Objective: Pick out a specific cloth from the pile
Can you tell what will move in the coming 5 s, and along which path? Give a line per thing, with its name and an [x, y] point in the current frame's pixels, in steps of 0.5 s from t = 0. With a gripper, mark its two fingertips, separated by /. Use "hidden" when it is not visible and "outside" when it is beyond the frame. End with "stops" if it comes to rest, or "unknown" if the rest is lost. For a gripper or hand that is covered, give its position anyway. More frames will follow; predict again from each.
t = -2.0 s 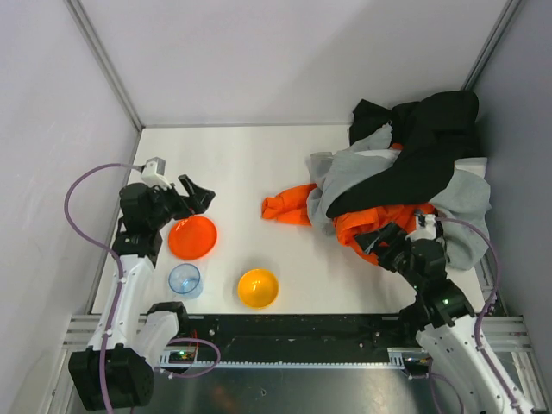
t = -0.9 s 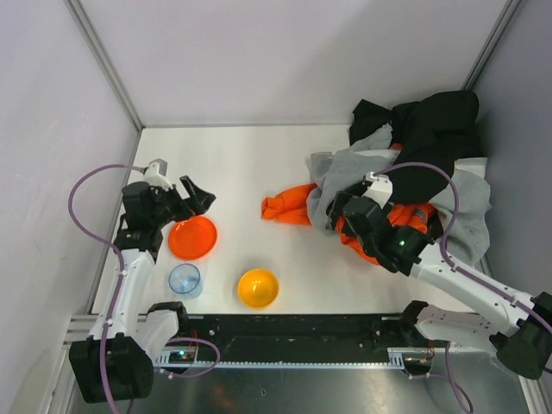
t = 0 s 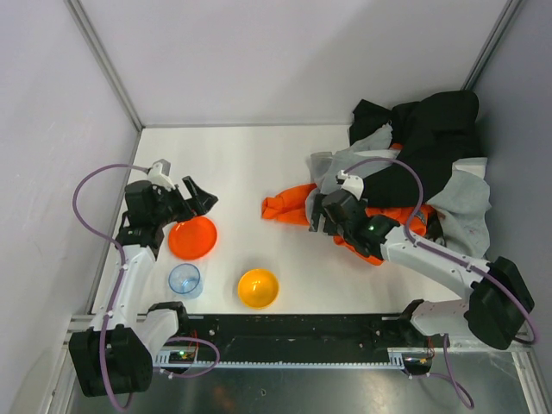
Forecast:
orange cloth: [362, 216] [361, 214] [361, 214] [361, 205] [367, 204] [367, 206] [369, 204] [372, 201] stops
gray sweatshirt: [398, 191] [398, 189] [398, 187] [402, 173] stops
large black garment: [416, 148] [417, 148] [418, 147] [433, 133] stops
robot's right gripper: [314, 218]/[343, 221] [311, 213]/[338, 215] [327, 206]/[332, 207] [387, 154]/[392, 155] [418, 152]/[422, 154] [397, 168]/[404, 174] [393, 162]/[417, 175] [394, 191]/[421, 204] [381, 220]/[409, 233] [403, 223]/[428, 243] [399, 232]/[418, 252]

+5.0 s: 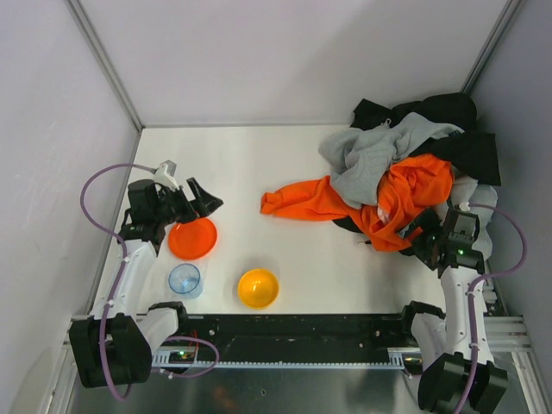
orange cloth: [374, 199] [374, 199] [374, 199] [374, 199] [374, 198] [374, 198] [374, 197] [367, 187] [370, 177] [373, 176] [368, 183]
robot's right gripper: [398, 232]/[417, 252] [395, 235]/[403, 243] [394, 233]/[394, 233] [386, 223]/[395, 230] [402, 224]/[417, 240] [399, 231]/[410, 245] [392, 232]/[393, 233] [386, 198]/[386, 199] [397, 128]/[397, 128] [396, 124]/[396, 124] [387, 154]/[387, 154]

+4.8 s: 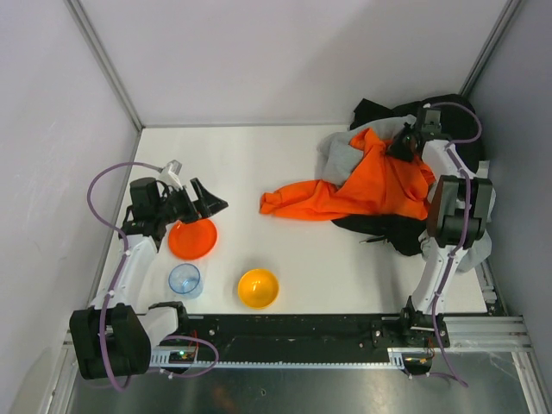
robot's left gripper: [209, 210]/[227, 204] [209, 210]/[226, 203] [207, 202]/[224, 195] [213, 206]/[228, 200] [253, 219]/[272, 218] [294, 225]/[319, 234] [312, 229]/[339, 241] [326, 230]/[352, 240] [337, 234]/[362, 242] [353, 230]/[377, 238] [366, 237]/[389, 244]
robot's right gripper: [387, 153]/[387, 153] [383, 153]/[391, 159] [392, 158]/[413, 171] [395, 174]/[420, 187] [388, 205]/[411, 218] [387, 212]/[411, 225] [378, 213]/[401, 224] [381, 202]/[384, 204] [400, 165]/[400, 165] [398, 184]/[398, 184] [398, 184]/[398, 184]

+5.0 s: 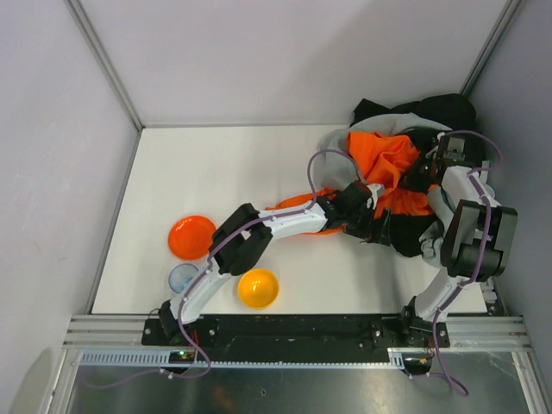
small black cloth: [395, 228] [395, 229] [395, 229] [395, 224] [389, 220] [358, 228] [320, 210] [295, 204] [274, 197] [226, 173] [180, 146]
orange cloth: [373, 183] [373, 183] [373, 183] [372, 182] [368, 184] [367, 191] stops
gray sweatshirt: [402, 174] [402, 174] [402, 174] [402, 175] [402, 177] [402, 181] [404, 183] stops
robot's left gripper: [368, 237]/[391, 244] [392, 236]/[408, 238] [398, 241]/[398, 241] [401, 225]/[401, 225] [402, 208]/[402, 208] [394, 170]/[394, 170] [354, 158]/[354, 158] [315, 149]/[315, 149] [279, 138]/[279, 138] [223, 100]/[223, 100] [173, 73]/[173, 73]
robot's right gripper: [398, 184]/[398, 184] [399, 184]/[400, 185] [400, 186]/[400, 187] [399, 186]/[400, 186] [395, 184]/[407, 190] [394, 192]/[415, 202] [394, 197]/[421, 207] [380, 220]/[405, 230] [361, 233]/[387, 241] [359, 236]/[385, 243] [358, 237]/[383, 244]

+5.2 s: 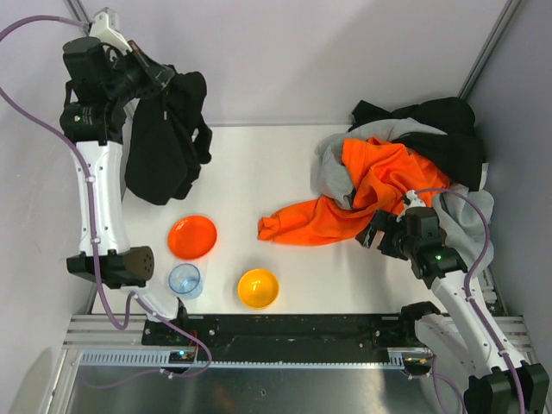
small black cloth: [167, 138] [189, 158] [196, 174] [198, 175] [200, 177] [204, 168] stops
robot's left gripper: [172, 71]/[172, 71] [185, 97]/[185, 97] [199, 134]/[199, 134] [211, 162]/[211, 162] [218, 180]/[218, 180] [220, 157]/[220, 157] [217, 167]/[237, 155] [212, 163]/[233, 151] [227, 182]/[252, 178] [225, 192]/[254, 198] [213, 185]/[245, 193]

